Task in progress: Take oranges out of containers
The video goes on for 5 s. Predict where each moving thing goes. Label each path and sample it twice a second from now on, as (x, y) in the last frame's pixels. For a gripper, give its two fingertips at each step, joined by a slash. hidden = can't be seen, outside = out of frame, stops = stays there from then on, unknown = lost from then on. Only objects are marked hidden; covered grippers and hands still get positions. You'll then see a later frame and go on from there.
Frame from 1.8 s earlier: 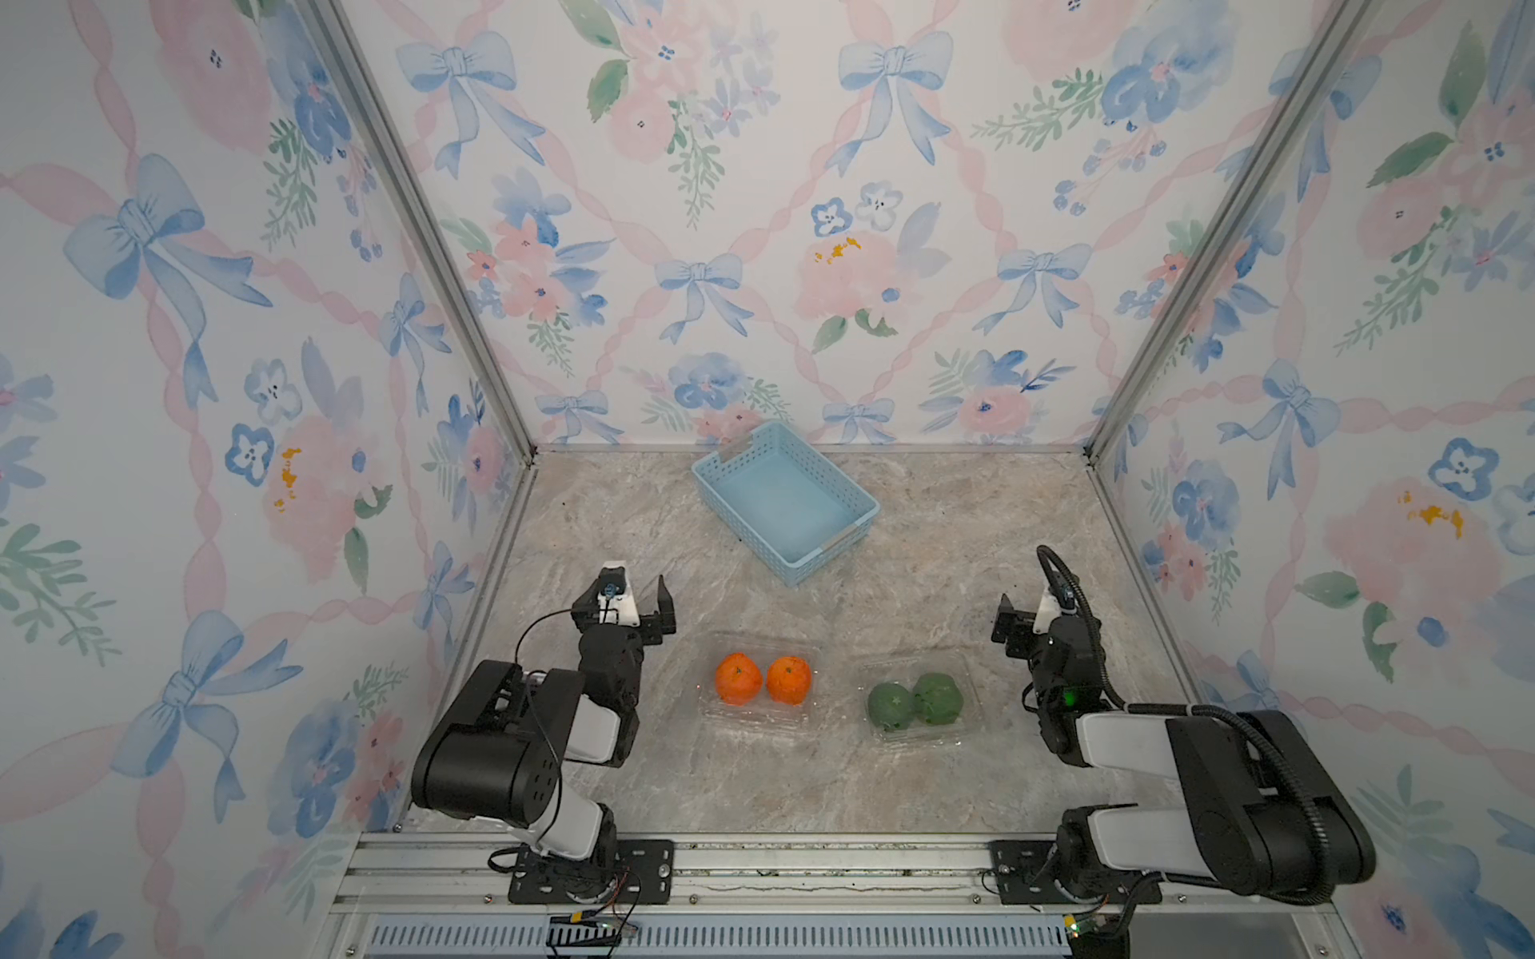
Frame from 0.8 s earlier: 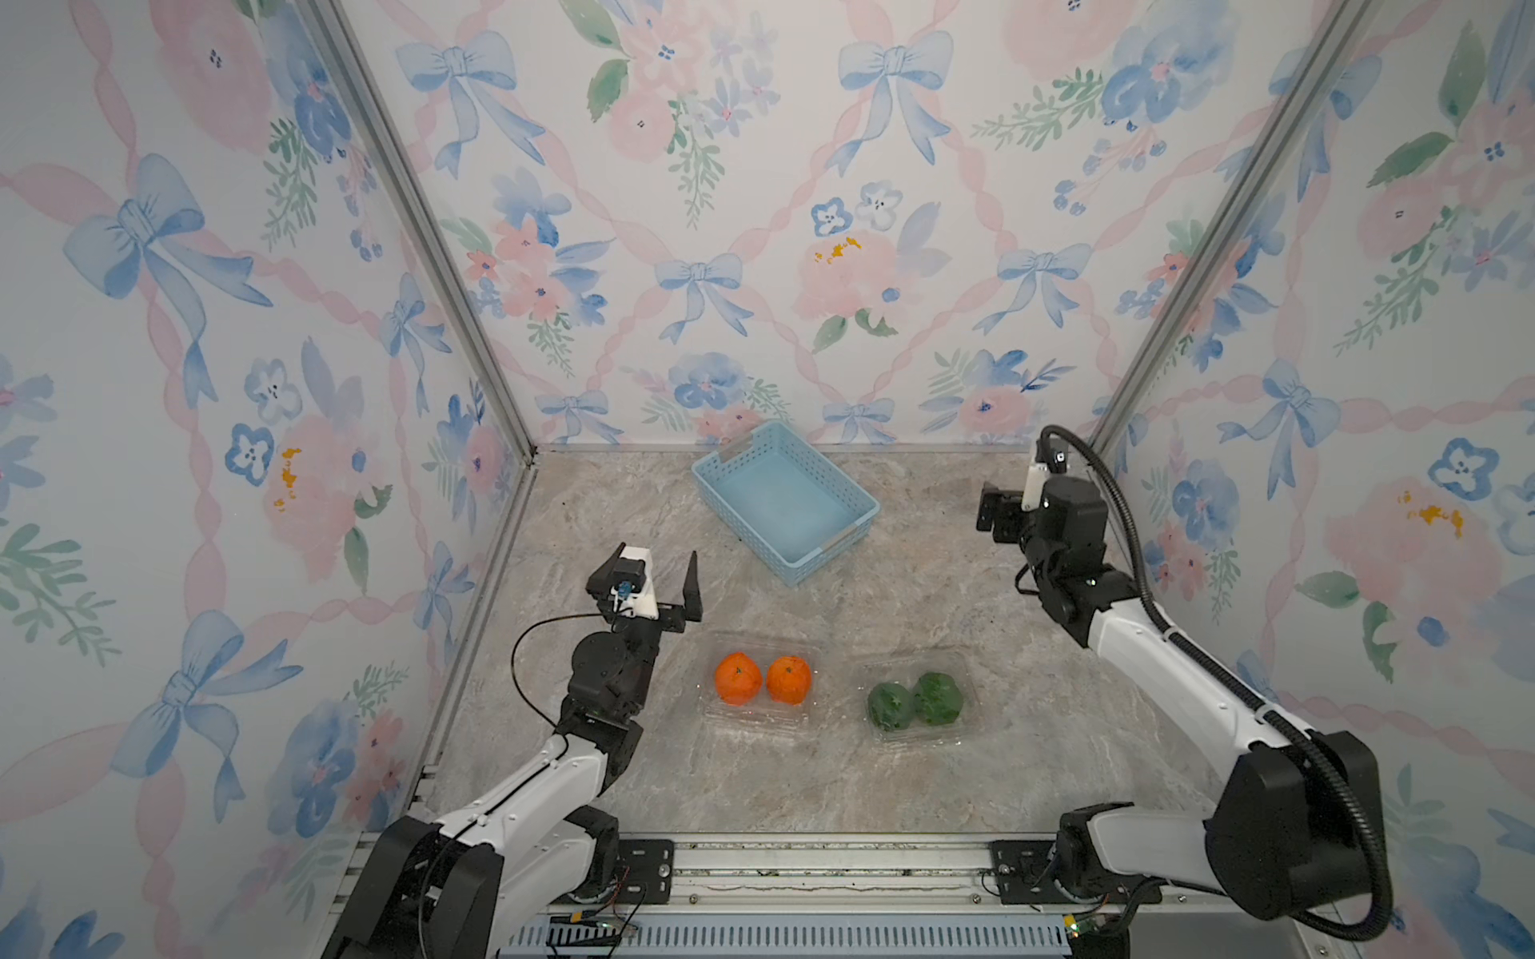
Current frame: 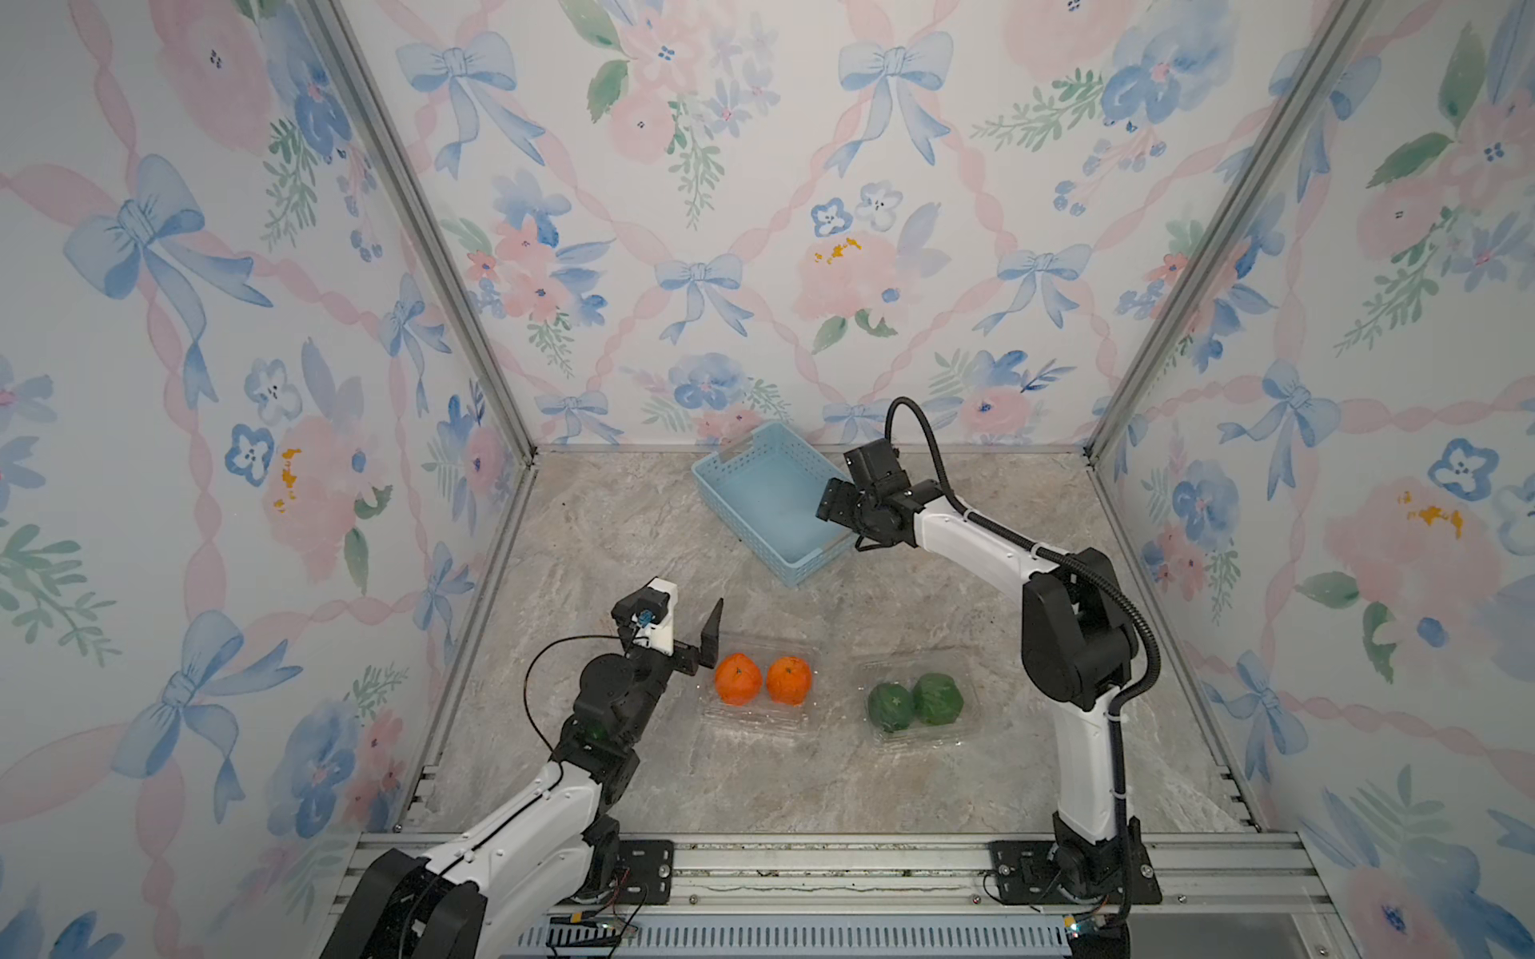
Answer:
light blue plastic basket: (784, 499) (781, 499) (794, 503) (819, 503) (821, 497) (811, 504) stops
orange: (789, 678) (789, 678) (789, 678) (789, 678) (789, 678) (789, 678) (789, 678) (789, 678) (780, 655) (754, 615) (744, 604)
orange: (736, 678) (736, 678) (736, 678) (736, 678) (736, 678) (736, 678) (736, 678) (736, 678) (736, 665) (744, 649) (747, 646)
clear plastic clamshell container: (760, 683) (760, 683) (760, 683) (760, 683) (760, 683) (760, 683) (760, 683) (760, 683) (758, 664) (753, 633) (749, 624)
robot's left gripper: (659, 580)/(721, 601) (659, 581)/(721, 602) (658, 581)/(720, 603) (659, 582)/(720, 603) (659, 585)/(721, 607) (665, 564)/(727, 586) (731, 539)/(776, 564) (746, 574)/(786, 599) (752, 595)/(791, 618) (716, 600)/(763, 613) (711, 596)/(760, 606)
robot's right gripper: (823, 503)/(868, 522) (825, 520)/(854, 534) (856, 521)/(860, 523) (913, 456)/(918, 457) (889, 476)/(894, 477) (876, 488)/(925, 493) (855, 623)/(856, 622) (802, 723)/(803, 722) (788, 710)/(789, 709) (794, 621)/(796, 620) (795, 611)/(796, 611)

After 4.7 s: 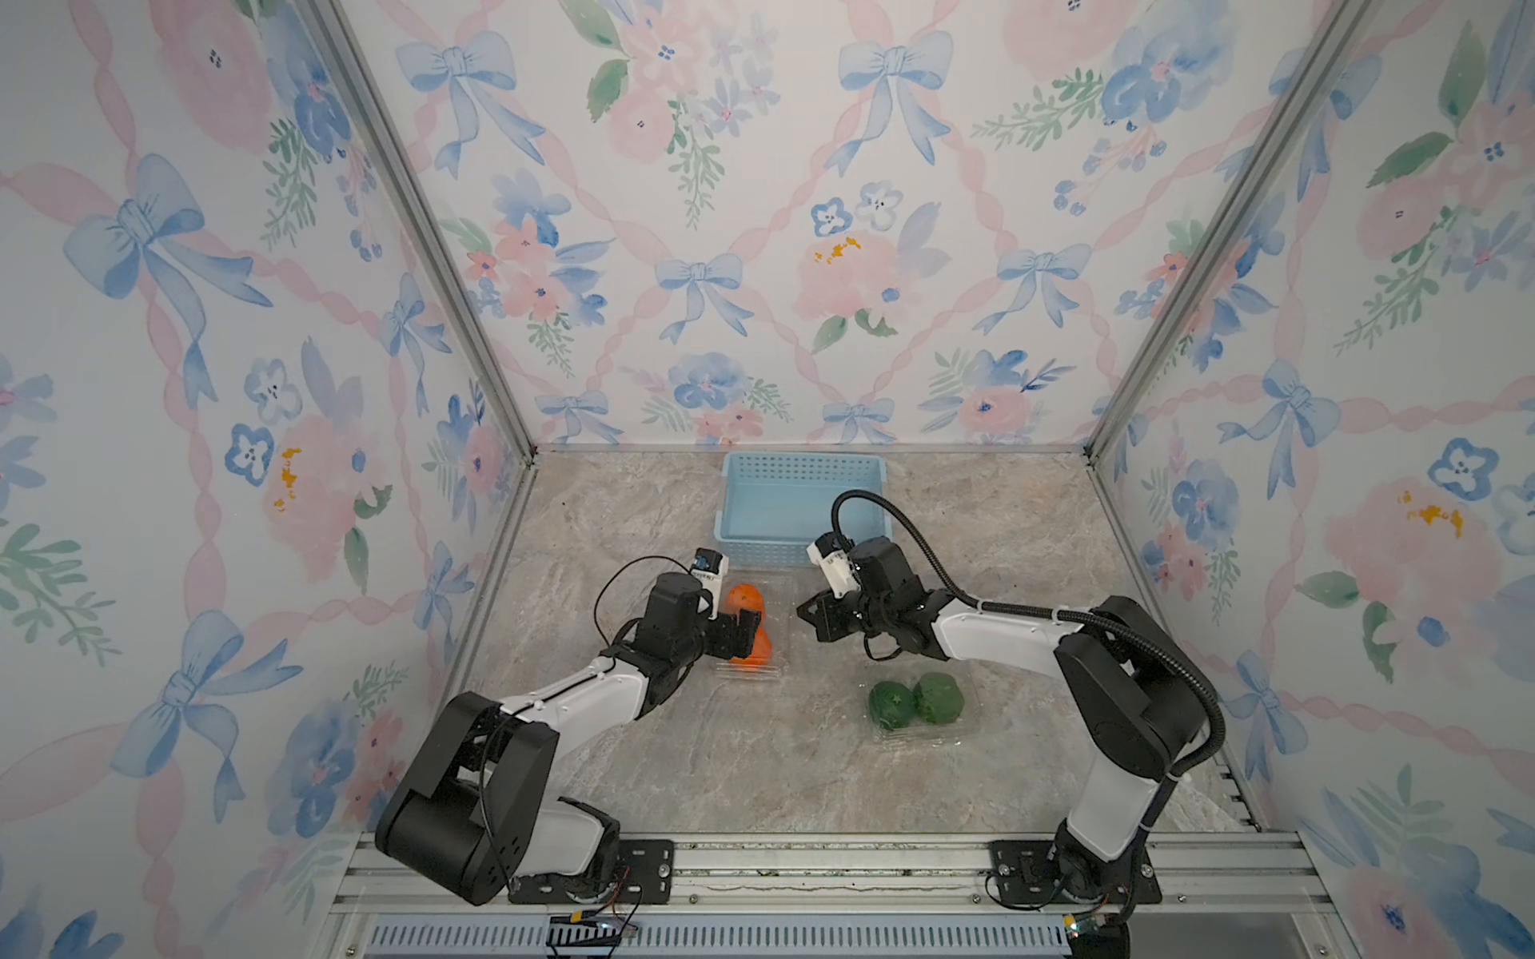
robot's left gripper: (710, 605)/(759, 616) (712, 596)/(761, 607) (716, 597)/(764, 608) (718, 596)/(765, 607) (719, 594)/(766, 605) (717, 594)/(764, 605) (718, 595)/(764, 606) (723, 596)/(769, 607) (718, 600)/(763, 609) (671, 562)/(724, 566) (666, 570)/(721, 575)
robot's right gripper: (798, 612)/(799, 612) (799, 612)/(801, 612) (799, 608)/(800, 608) (796, 610)/(797, 610) (788, 609)/(789, 608) (778, 609)/(779, 609) (773, 612)/(778, 613) (770, 604)/(785, 607) (765, 603)/(785, 607) (760, 594)/(791, 591) (750, 605)/(789, 592)

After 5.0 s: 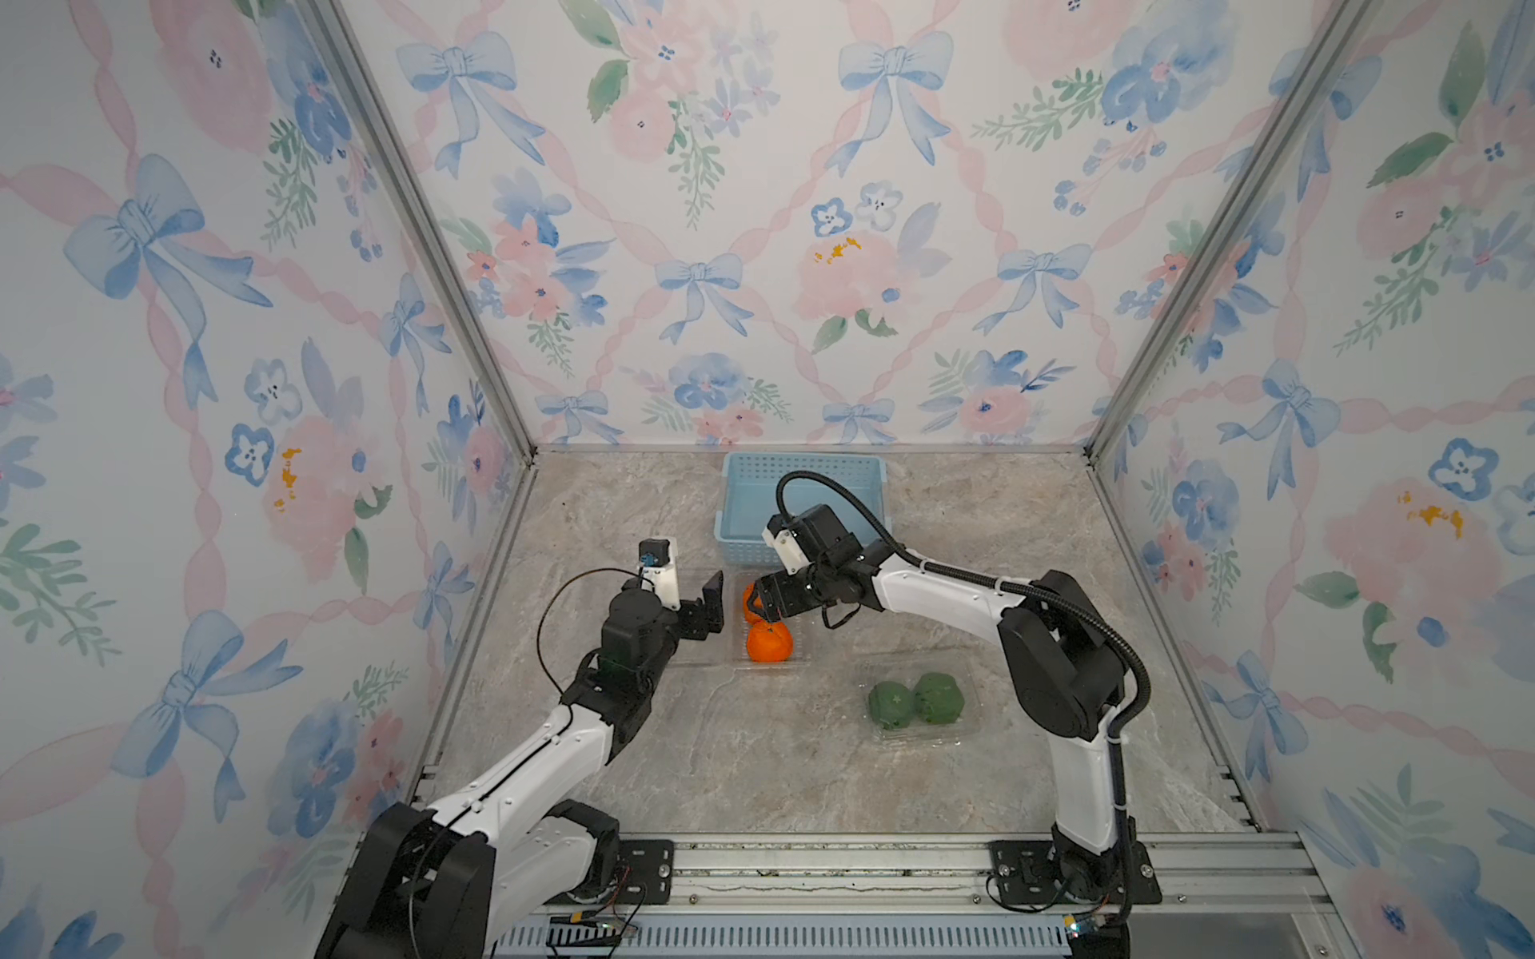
orange: (763, 602) (765, 604) (760, 573) (750, 480) (767, 483) stops
orange: (770, 640) (770, 640) (770, 640) (770, 640) (770, 640) (770, 640) (770, 640) (770, 640) (770, 640) (772, 632) (771, 567)
robot's left gripper: (666, 570)/(721, 574) (687, 600)/(736, 612) stops
robot's right gripper: (750, 605)/(789, 592) (750, 596)/(777, 586) (753, 561)/(775, 552) (735, 469)/(757, 461) (758, 473)/(780, 467) (755, 492)/(785, 484) (765, 550)/(799, 528) (759, 630)/(793, 600) (754, 652)/(786, 623) (755, 645)/(780, 624) (754, 612)/(777, 593)

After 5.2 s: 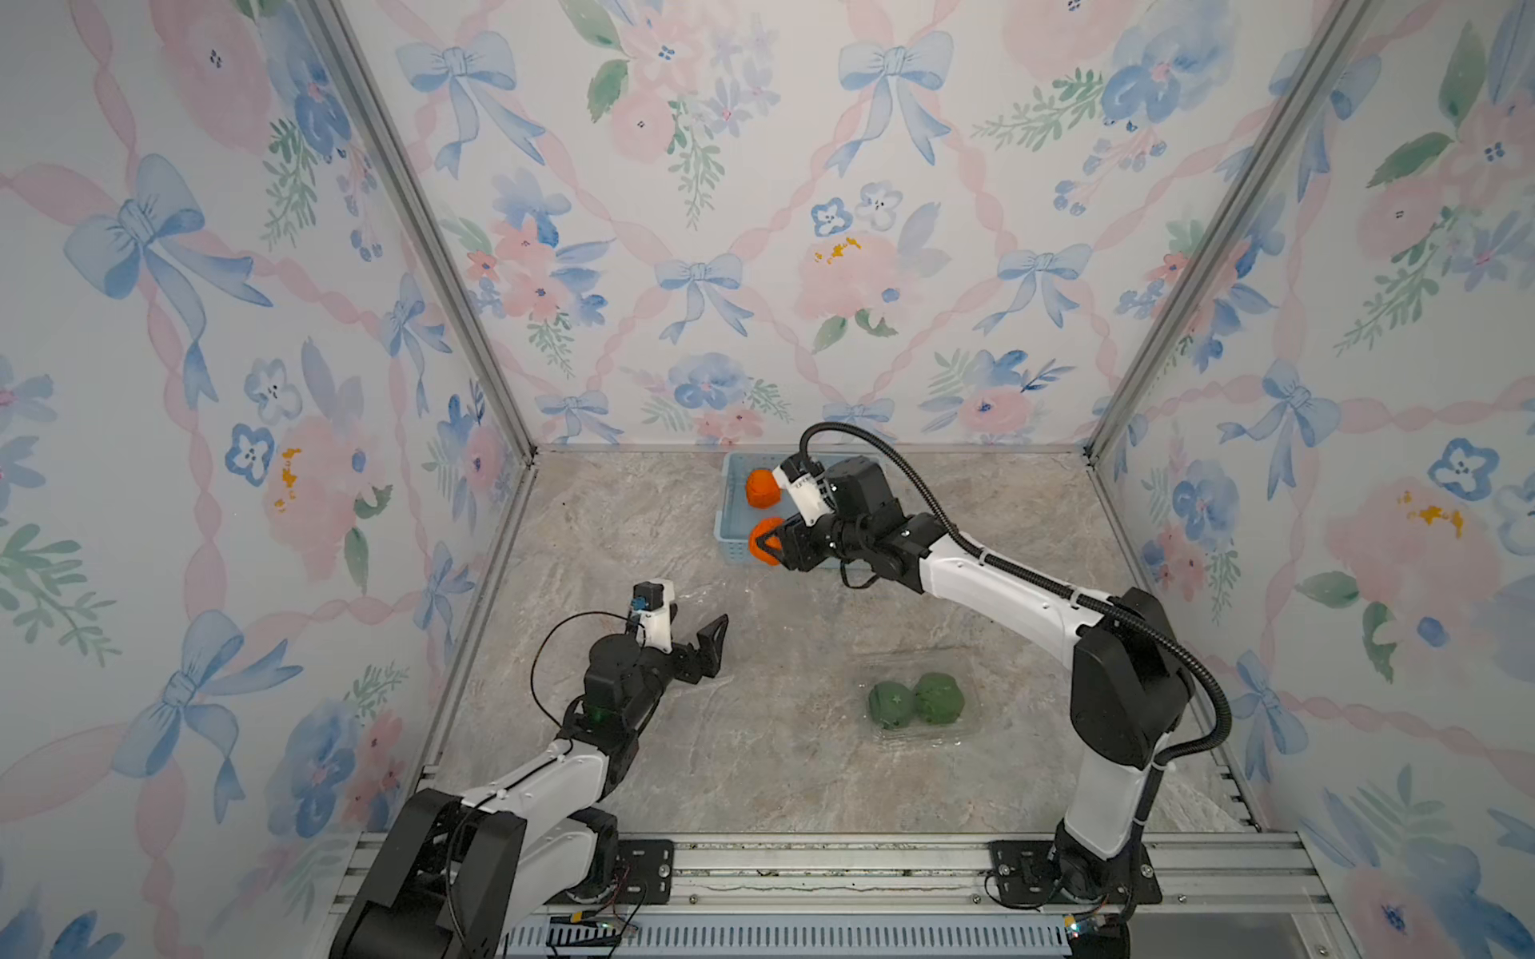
orange: (770, 542) (811, 475) (807, 499) stops
green citrus fruit: (938, 698) (938, 698) (938, 698) (938, 698) (938, 698) (921, 673) (900, 648) stops
clear plastic clamshell container: (916, 698) (916, 698) (916, 698) (916, 698) (916, 698) (906, 684) (895, 669) stops
robot's left gripper: (677, 608)/(726, 619) (676, 606)/(725, 617) (694, 568)/(746, 586) (850, 557)/(889, 595) (892, 589)/(925, 627) (877, 620)/(910, 656) (855, 623)/(892, 660) (861, 611)/(900, 644) stops
robot's right gripper: (762, 539)/(787, 524) (797, 468)/(823, 462) (813, 505)/(857, 496) (914, 652)/(915, 651) (962, 753)/(964, 753) (956, 731)/(957, 730) (944, 662)/(946, 663) stops

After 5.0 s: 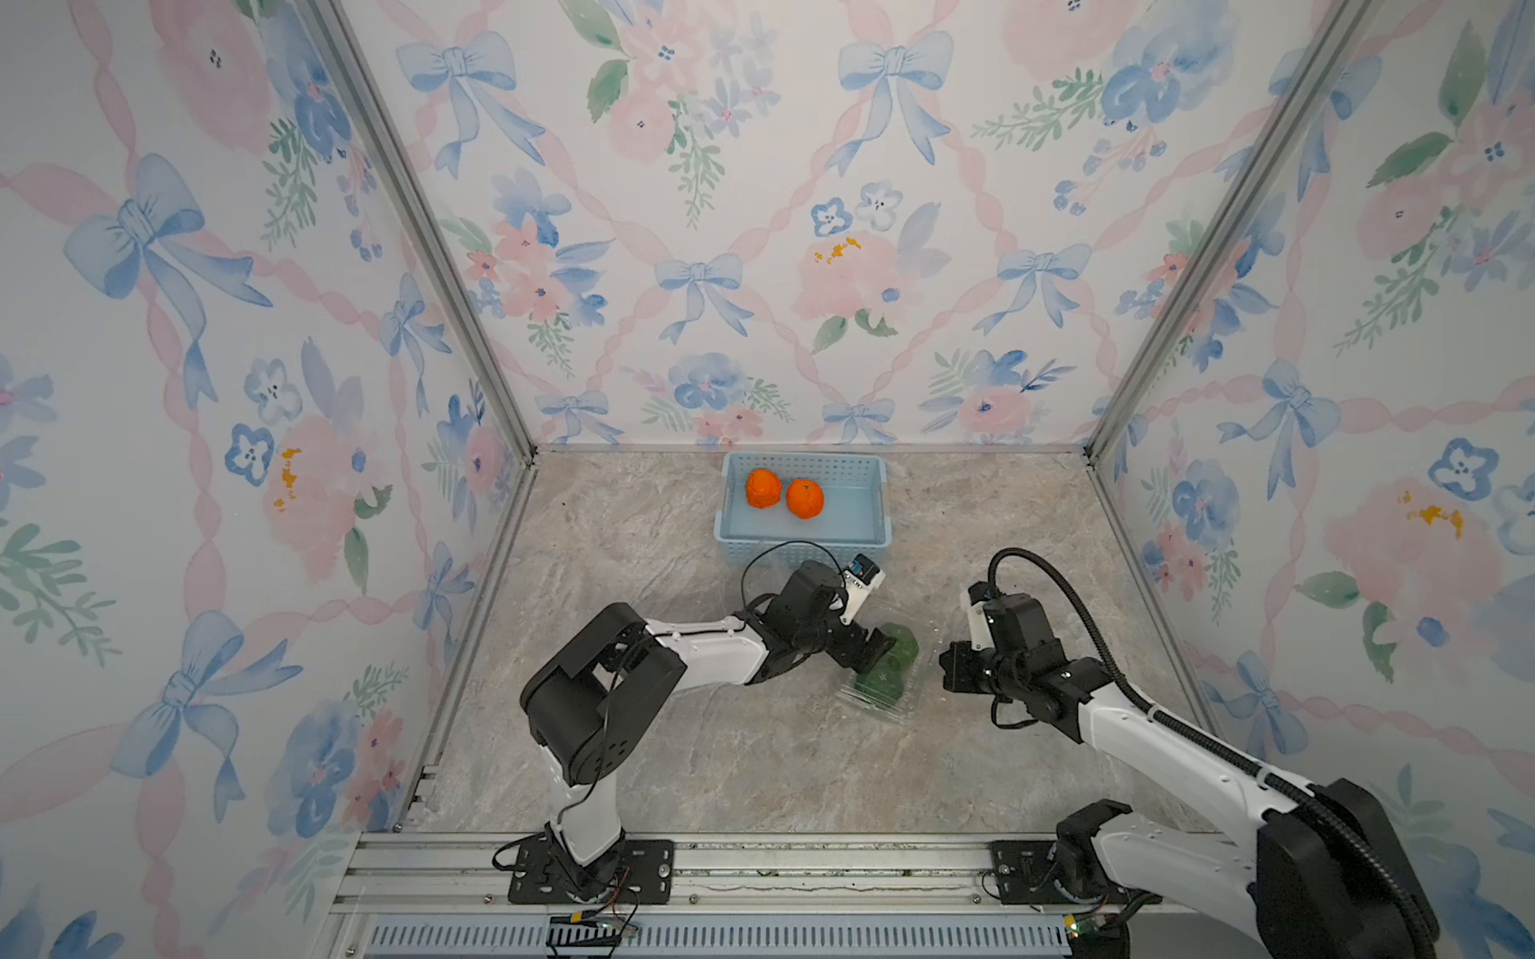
robot's left gripper: (854, 608)/(894, 641) (854, 609)/(894, 642) (855, 609)/(895, 642) (853, 608)/(893, 640) (855, 607)/(894, 640) (859, 609)/(897, 642) (863, 602)/(901, 634) (862, 594)/(899, 626) (857, 579)/(894, 612) (762, 529)/(819, 559) (703, 584)/(761, 603)
robot's right gripper: (941, 660)/(943, 661) (932, 661)/(934, 661) (925, 659)/(927, 659) (915, 655)/(916, 655) (908, 650)/(909, 650) (899, 648)/(907, 649) (893, 645)/(916, 649) (891, 639)/(922, 642) (888, 631)/(926, 633) (880, 623)/(922, 613) (869, 642)/(908, 631)

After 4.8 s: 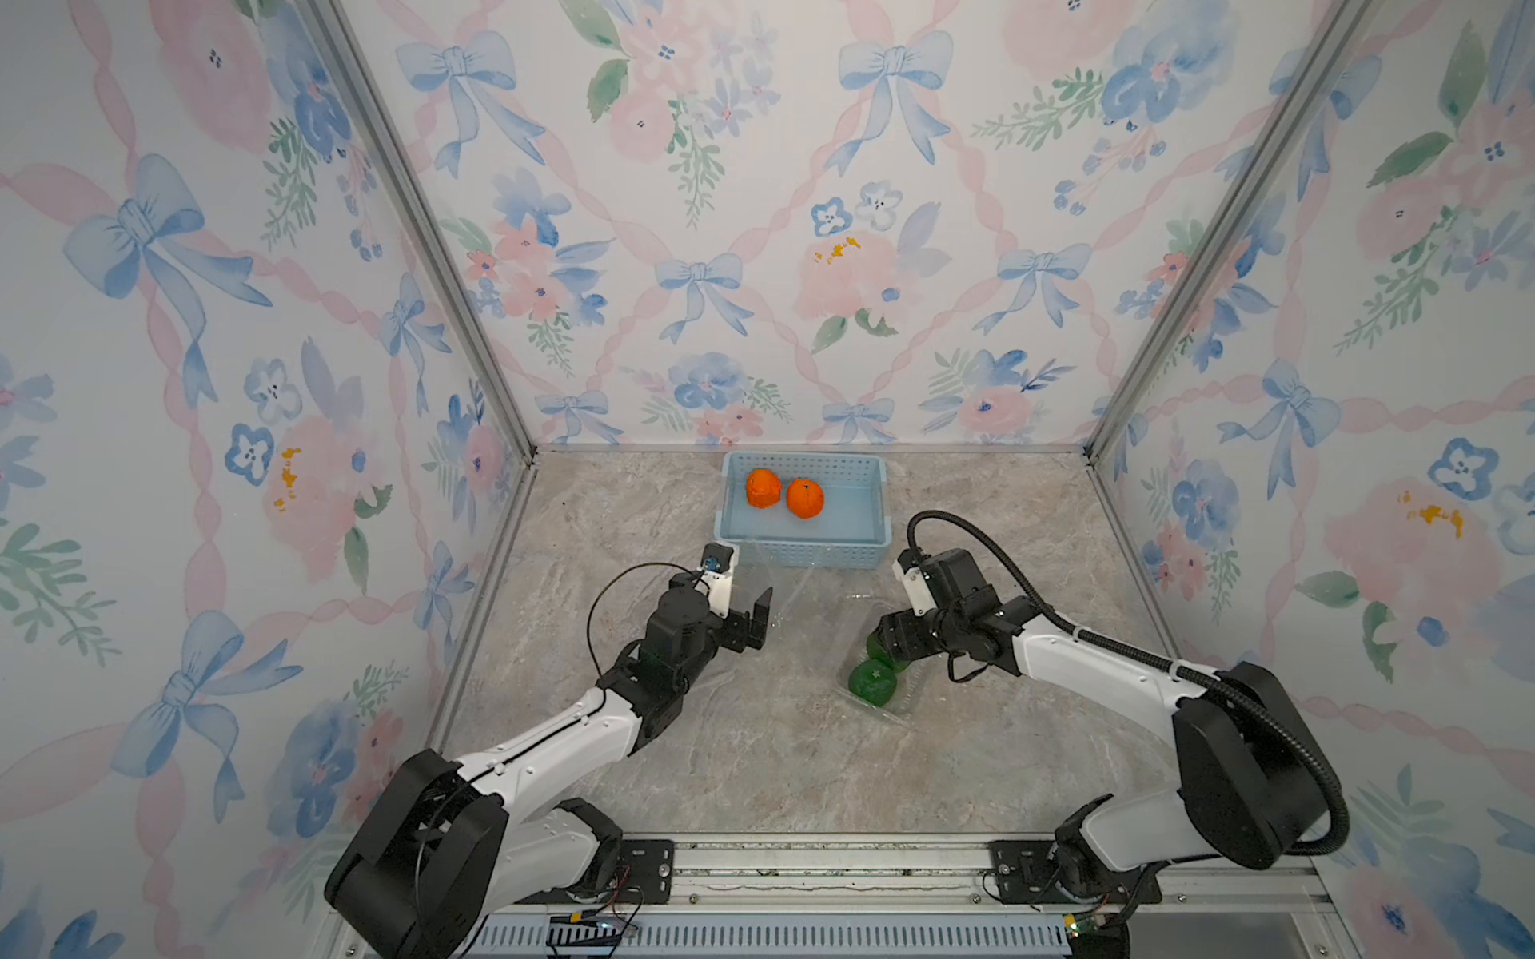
green citrus fruit: (887, 647) (889, 646) (878, 573) (828, 482) (849, 513) stops
robot's left gripper: (712, 570)/(770, 591) (701, 592)/(757, 611) (702, 602)/(756, 622) (698, 600)/(752, 621) stops
robot's right gripper: (877, 637)/(918, 625) (873, 640)/(899, 632) (869, 561)/(890, 553) (817, 466)/(834, 462) (821, 498)/(860, 492) (875, 590)/(913, 576) (855, 673)/(888, 655) (863, 676)/(886, 664) (871, 675)/(910, 653) (876, 689)/(903, 672) (868, 583)/(894, 569)

